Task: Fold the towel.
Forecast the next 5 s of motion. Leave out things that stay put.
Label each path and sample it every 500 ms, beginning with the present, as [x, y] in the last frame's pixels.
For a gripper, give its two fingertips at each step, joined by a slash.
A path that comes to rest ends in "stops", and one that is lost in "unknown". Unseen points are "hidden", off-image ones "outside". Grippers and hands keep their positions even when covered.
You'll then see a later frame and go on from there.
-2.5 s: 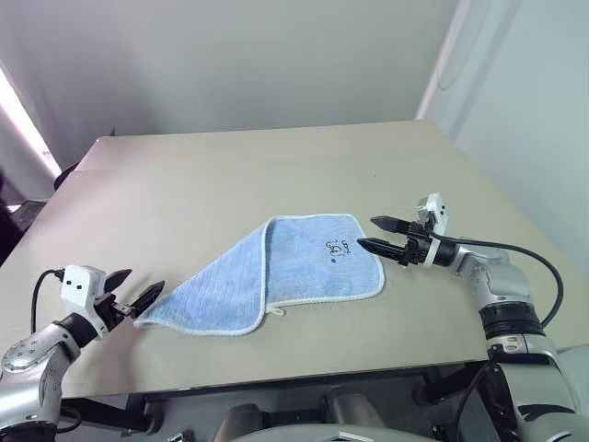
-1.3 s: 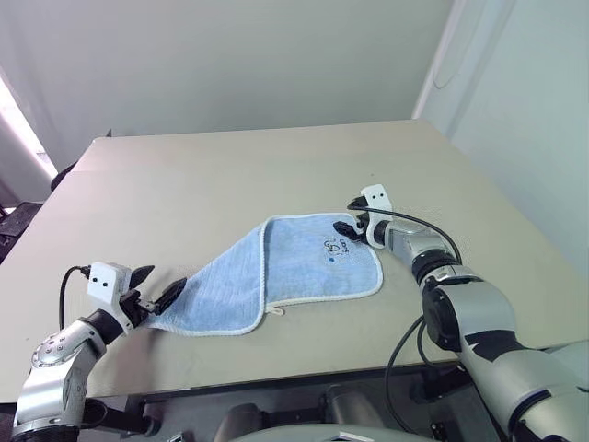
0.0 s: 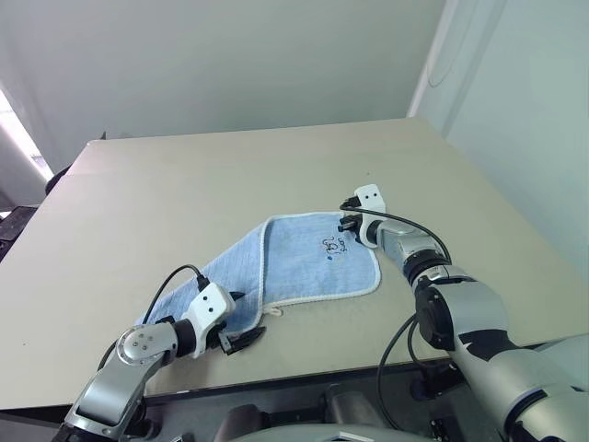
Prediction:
light blue towel: [272, 274] [267, 273] [258, 272] [257, 274] [255, 276] [255, 275] [255, 274] [236, 263] [255, 176] [253, 184] [256, 261]
left gripper: [246, 294]/[266, 327] [245, 315]/[251, 320] [214, 305]/[223, 311] [218, 316]/[227, 336] [231, 330]/[240, 349] [234, 320]/[242, 334] [219, 323]/[223, 327] [144, 225]/[149, 227] [140, 129]/[144, 131] [126, 164]/[131, 166] [116, 274]/[122, 276]
right gripper: [340, 219]/[338, 227] [338, 220]/[336, 227] [336, 220]/[334, 227] [336, 220]/[334, 227] [335, 220]/[333, 228] [335, 220]/[333, 228] [334, 220]/[332, 228] [323, 197]/[320, 200] [362, 127]/[358, 129] [375, 150]/[369, 153] [383, 257]/[377, 263]

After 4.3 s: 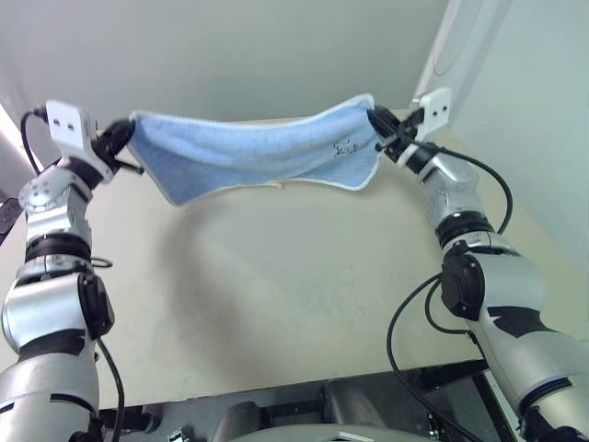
light blue towel: [252, 153] [255, 230] [253, 272] [262, 263] [264, 261] [263, 262] [258, 262] [251, 262] [284, 264] [289, 268] [272, 270]
left gripper: [130, 120]/[135, 122] [120, 230]/[126, 232] [116, 268]/[122, 271] [143, 250]/[148, 252] [167, 253]/[176, 261] [188, 259]/[202, 276] [206, 265]/[225, 290] [206, 266]/[225, 290] [199, 260]/[220, 280] [199, 257]/[222, 275] [197, 261]/[220, 279]
right gripper: [372, 107]/[366, 110] [380, 214]/[374, 219] [383, 256]/[378, 261] [370, 233]/[364, 236] [373, 244]/[366, 241] [380, 263]/[374, 252] [379, 275]/[370, 257] [359, 261]/[348, 244] [393, 254]/[389, 251] [370, 254]/[366, 252] [309, 266]/[304, 268]

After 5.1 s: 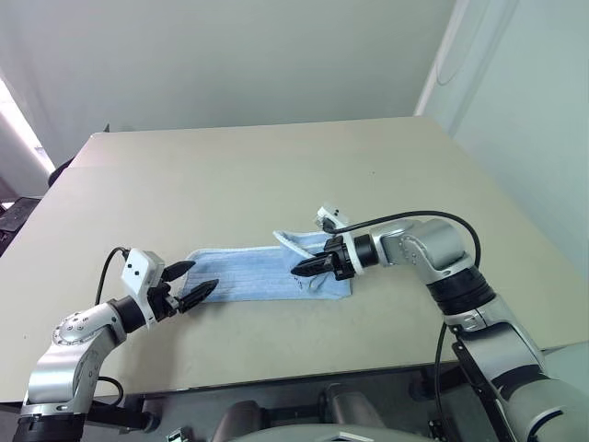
light blue towel: [269, 271] [268, 272] [267, 272] [267, 273] [267, 273] [267, 273] [266, 272] [218, 282] [212, 284] [227, 284] [239, 284]
left gripper: [196, 262]/[219, 280] [184, 264]/[209, 280] [173, 266]/[198, 280] [183, 277]/[201, 281] [202, 285]/[209, 279] [208, 283]/[212, 281] [194, 287]/[197, 285] [145, 281]/[148, 278] [163, 273]/[167, 272] [215, 280]/[219, 282] [258, 286]/[264, 294]
right gripper: [295, 269]/[291, 272] [286, 265]/[280, 275] [277, 261]/[269, 278] [275, 252]/[267, 272] [279, 245]/[273, 269] [312, 263]/[309, 292] [318, 262]/[312, 288] [318, 266]/[311, 294] [319, 267]/[312, 295] [322, 266]/[313, 292] [325, 265]/[313, 289]

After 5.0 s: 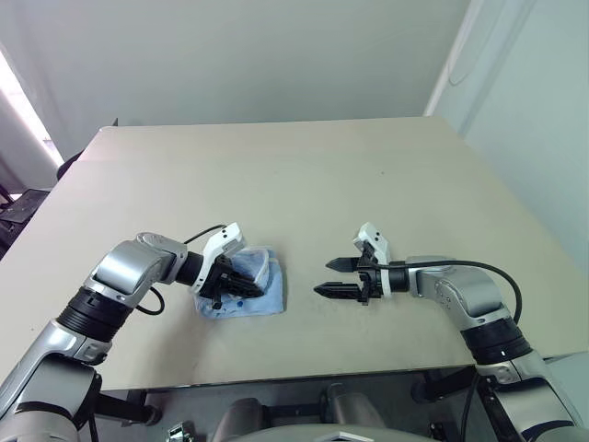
left gripper: [258, 286]/[264, 294] [232, 246]/[239, 263] [204, 251]/[210, 273] [181, 267]/[187, 285] [199, 265]/[204, 275] [238, 239]/[241, 247] [253, 247]/[255, 259] [255, 217]/[258, 230] [250, 215]/[253, 228] [242, 225]/[246, 237] [234, 234]/[239, 246]
right gripper: [325, 265]/[313, 289] [323, 265]/[311, 289] [321, 265]/[309, 289] [320, 264]/[308, 289] [321, 263]/[308, 287] [320, 266]/[307, 291] [320, 268]/[307, 293] [314, 270]/[301, 295] [306, 277]/[293, 293] [297, 284]/[284, 291] [288, 291]/[275, 288]

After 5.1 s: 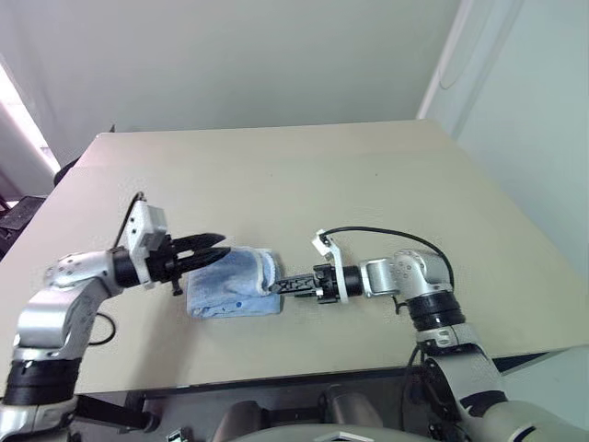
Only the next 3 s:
light blue towel: [234, 282] [228, 283] [222, 284] [216, 253] [218, 215] [230, 225] [239, 233]
left gripper: [225, 237]/[231, 249] [213, 242]/[220, 253] [201, 247]/[209, 257] [164, 240]/[174, 248] [122, 234]/[133, 238] [127, 237]/[138, 242] [132, 242]/[143, 248]
right gripper: [294, 296]/[269, 288] [276, 295]/[259, 291] [258, 295]/[250, 293] [241, 248]/[235, 245] [236, 205]/[230, 202] [252, 228]/[244, 224] [269, 245]/[260, 240]

